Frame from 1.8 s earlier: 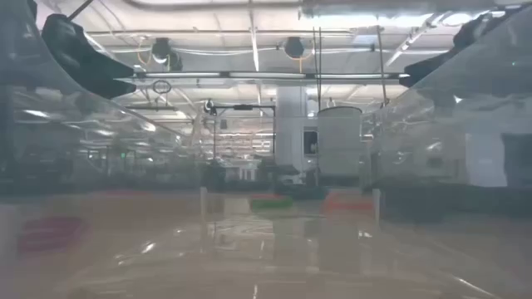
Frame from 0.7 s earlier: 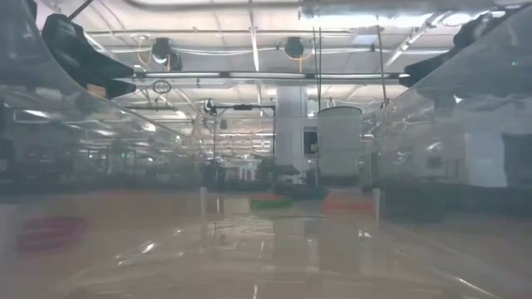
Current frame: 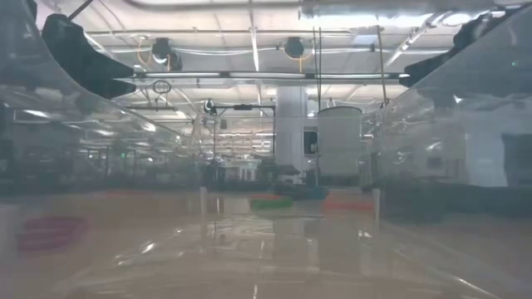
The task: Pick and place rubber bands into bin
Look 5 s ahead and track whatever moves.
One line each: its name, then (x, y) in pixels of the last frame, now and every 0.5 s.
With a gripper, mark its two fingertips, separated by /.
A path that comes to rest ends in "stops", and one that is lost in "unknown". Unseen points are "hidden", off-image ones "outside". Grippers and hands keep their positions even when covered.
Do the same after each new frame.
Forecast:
robot's left gripper: (138, 88)/(135, 74) (138, 88)/(135, 73) (138, 88)/(135, 73) (138, 86)/(136, 71) (138, 86)/(136, 71) (138, 87)/(136, 72) (138, 88)/(136, 74) (138, 89)/(136, 74) (138, 89)/(136, 74) (138, 89)/(135, 74) (139, 100)/(138, 86)
robot's right gripper: (403, 88)/(399, 97) (403, 88)/(399, 97) (397, 113)/(398, 118) (388, 103)/(391, 107) (362, 81)/(363, 84) (390, 103)/(381, 106) (377, 128)/(363, 128) (359, 142)/(349, 143) (378, 134)/(360, 135) (377, 149)/(358, 148) (380, 200)/(358, 194)

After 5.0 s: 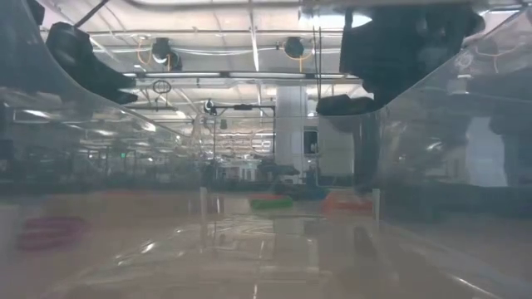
wide black rubber band: (406, 204) (406, 204) (378, 160) (350, 115) (330, 55) (327, 7) (341, 14) (379, 27) (374, 65) (329, 121) (280, 173)
robot's right gripper: (380, 200)/(358, 194) (383, 218)/(362, 212) (381, 218)/(380, 218) (336, 125)/(336, 125) (318, 18)/(318, 18) outside outside outside outside (282, 56)/(282, 56) (274, 90)/(271, 96)

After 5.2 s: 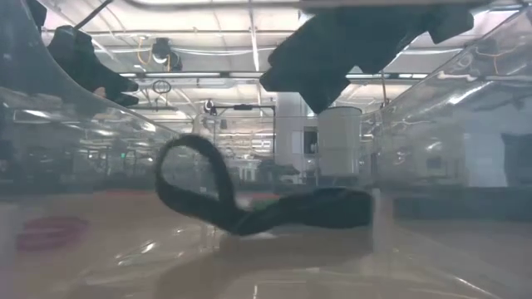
wide black rubber band: (455, 207) (455, 207) (455, 207) (455, 207) (453, 204) (447, 198) (383, 99) (347, 16) (341, 18) (334, 61) (314, 113)
robot's right gripper: (268, 72)/(262, 88) outside (397, 92)/(384, 97) (410, 177)/(398, 174) (420, 216)/(409, 211) (415, 212)/(414, 212) (358, 89)/(358, 89) outside outside outside (297, 101)/(297, 101)

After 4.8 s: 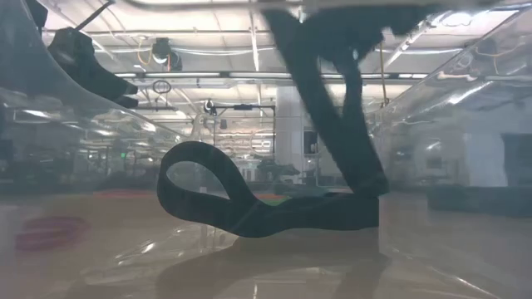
wide black rubber band: (326, 100) (295, 133) (264, 166) (256, 176) stops
wide black rubber band: (485, 201) (485, 201) (485, 201) (485, 201) (485, 201) (485, 201) (485, 201) (485, 201) (485, 201) (485, 201) (446, 177)
robot's right gripper: (291, 43)/(291, 43) (304, 113)/(302, 114) (306, 104)/(297, 112) outside/(323, 14) (409, 25)/(397, 41) (431, 112)/(431, 116) (442, 164)/(444, 162) (441, 173)/(443, 172) (478, 219)/(478, 216) (475, 219)/(475, 218) (424, 188)/(424, 188)

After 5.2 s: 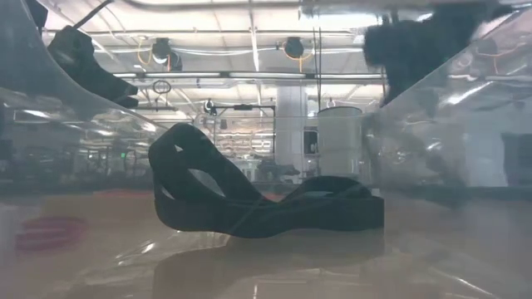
wide black rubber band: (426, 164) (362, 10) hidden hidden (321, 52) (316, 135) (306, 154) (288, 191) stops
robot's right gripper: (377, 132)/(377, 132) outside outside outside outside (286, 85)/(285, 85) (289, 80)/(282, 89) outside outside (322, 64)/(319, 69) (349, 165)/(342, 164)

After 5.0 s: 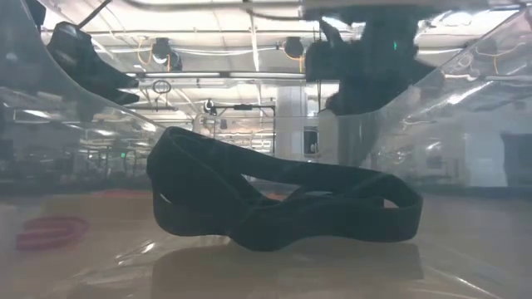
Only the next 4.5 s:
thin orange rubber band: hidden hidden hidden hidden hidden hidden hidden hidden (309, 96) (313, 112)
robot's right gripper: (349, 165)/(342, 164) (353, 210)/(349, 207) (361, 215)/(358, 214) (360, 209)/(360, 209) (326, 76)/(326, 76) outside outside outside (313, 71)/(313, 71) (314, 87)/(313, 87)

